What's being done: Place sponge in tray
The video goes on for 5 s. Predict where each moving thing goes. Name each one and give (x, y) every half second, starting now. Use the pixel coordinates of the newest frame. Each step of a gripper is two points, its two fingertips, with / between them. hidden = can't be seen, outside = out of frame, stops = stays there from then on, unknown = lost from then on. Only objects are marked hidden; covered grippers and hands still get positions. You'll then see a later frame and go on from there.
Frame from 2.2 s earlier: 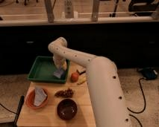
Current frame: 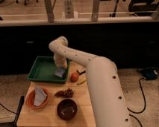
robot's right gripper: (60, 69)/(59, 69) (60, 69)/(59, 69) (60, 69)/(59, 69) (64, 69)/(55, 68) (65, 68)/(51, 67) (64, 68)/(49, 66) stops

